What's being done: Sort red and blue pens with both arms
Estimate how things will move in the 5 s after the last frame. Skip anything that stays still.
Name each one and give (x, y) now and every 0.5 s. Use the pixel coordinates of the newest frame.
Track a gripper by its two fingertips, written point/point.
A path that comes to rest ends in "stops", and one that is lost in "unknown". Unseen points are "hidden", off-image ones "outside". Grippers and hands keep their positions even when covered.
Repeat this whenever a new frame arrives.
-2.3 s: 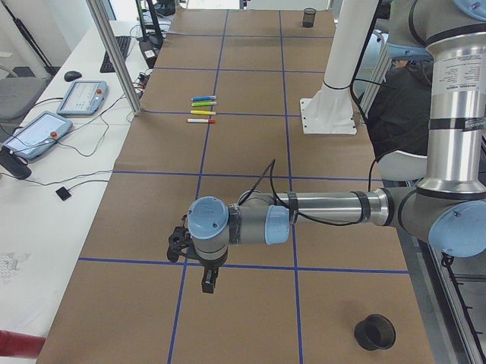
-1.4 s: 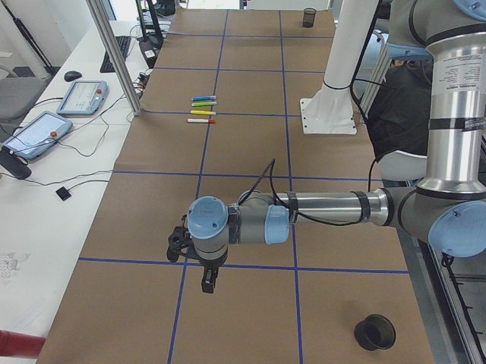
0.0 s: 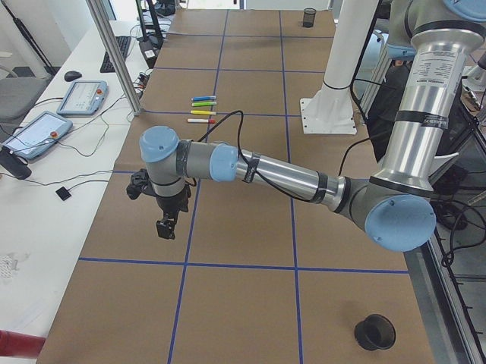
robot's left gripper: (172, 239)/(185, 214) (168, 193)/(182, 175) (174, 166)/(185, 150) (187, 142)/(196, 128) (200, 119)/(206, 107) (200, 121)/(206, 109) (202, 123)/(207, 113) (205, 126)/(209, 117) (208, 126)/(211, 118) stops
robot's right gripper: (236, 6)/(238, 0) (228, 14)/(229, 8) (223, 28)/(223, 22) (215, 45)/(215, 40) (209, 58)/(208, 51) (206, 70)/(206, 63) (207, 76)/(207, 69) stops

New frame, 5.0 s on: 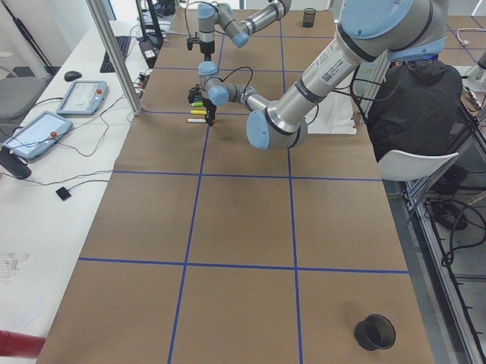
white pen with red cap: (201, 121) (196, 119) (190, 118) (185, 118) (182, 118) (178, 118) (177, 117) stops
robot's left gripper: (211, 126)/(213, 120) (212, 125)/(213, 121) (207, 122)/(207, 119) (195, 123)/(196, 120) (191, 123)/(191, 120) (191, 122)/(191, 119) (190, 120)/(191, 118) stops
robot's right gripper: (208, 78)/(208, 71) (208, 78)/(208, 70) (208, 78)/(208, 70) (207, 81)/(207, 73) (207, 93)/(207, 85) (209, 95)/(209, 89) (211, 96)/(210, 91) (213, 98)/(212, 94) stops

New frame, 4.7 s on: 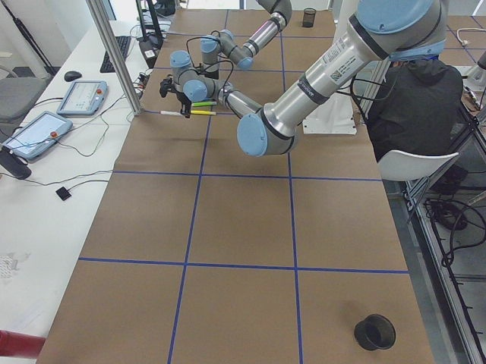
white pen with red cap: (175, 114) (172, 121) (170, 129) (169, 162) (169, 200) (209, 222) (253, 243) (291, 256) (309, 263) (327, 270) (331, 274)
blue pen: hidden hidden (200, 68) (211, 51) (224, 31) (238, 22) (251, 14) (264, 8) (272, 7) (280, 6) (285, 4)
robot's left gripper: (188, 118)/(189, 115) (188, 119)/(188, 116) (186, 130)/(186, 127) (178, 163)/(178, 159) (187, 198)/(186, 194) (229, 225)/(227, 221) (271, 235)/(267, 230) (304, 242)/(300, 238) (322, 248)/(318, 244) (346, 259)/(341, 255) (345, 261)/(341, 257)
robot's right gripper: (214, 100)/(213, 98) (210, 95)/(210, 93) (210, 73)/(210, 71) (222, 55)/(223, 53) (233, 35)/(234, 33) (249, 22)/(251, 21) (259, 16)/(260, 15) (270, 11)/(272, 11) (281, 11)/(283, 10) (292, 10)/(293, 9) (292, 4)/(294, 3)

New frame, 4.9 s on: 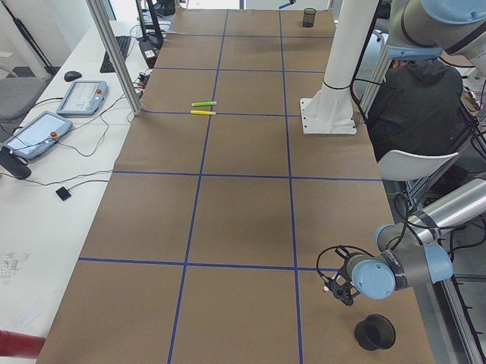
white pen with red cap: (340, 275) (304, 274) (285, 276) hidden hidden hidden hidden hidden hidden hidden hidden
blue pen: (286, 5) (283, 3) (281, 2) (284, 2) (287, 3) (291, 3) (295, 2) stops
robot's left gripper: (352, 262)/(347, 258) (317, 261)/(313, 257) (302, 264)/(298, 260) (311, 278)/(307, 273) (337, 274)/(332, 269) (359, 269)/(354, 264) (379, 271)/(374, 266) (388, 282)/(382, 278) (391, 286)/(385, 282) (394, 287)/(388, 283) (397, 288)/(391, 284)
robot's right gripper: (293, 6)/(294, 5) (289, 3)/(290, 2) (287, 2)/(289, 0) (289, 1)/outside (295, 0)/outside (299, 0)/outside outside stops

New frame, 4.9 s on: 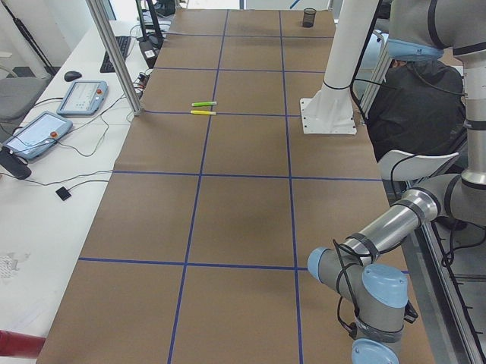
robot's left gripper: (396, 288)/(390, 283) (399, 294)/(393, 290) (411, 304)/(404, 299) (416, 307)/(410, 302) (417, 310)/(411, 305) (418, 313)/(412, 308) (419, 312)/(412, 307) (421, 319)/(405, 307) (425, 332)/(394, 306) (413, 337)/(381, 309) (394, 338)/(364, 309)

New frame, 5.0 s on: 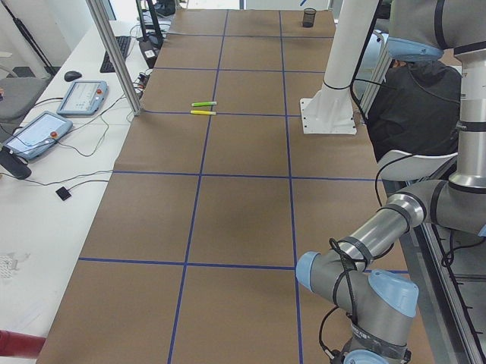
robot's left gripper: (394, 338)/(364, 309) (383, 337)/(354, 307) (379, 335)/(351, 304) (379, 334)/(350, 303) (378, 333)/(350, 302) (379, 332)/(350, 301) (379, 332)/(351, 301) (379, 331)/(351, 301) (367, 328)/(340, 294) (332, 330)/(312, 293) (280, 322)/(274, 284)
robot's right gripper: outside outside outside outside outside (320, 1)/(321, 0) (319, 2)/(320, 1) (314, 2)/outside outside outside outside

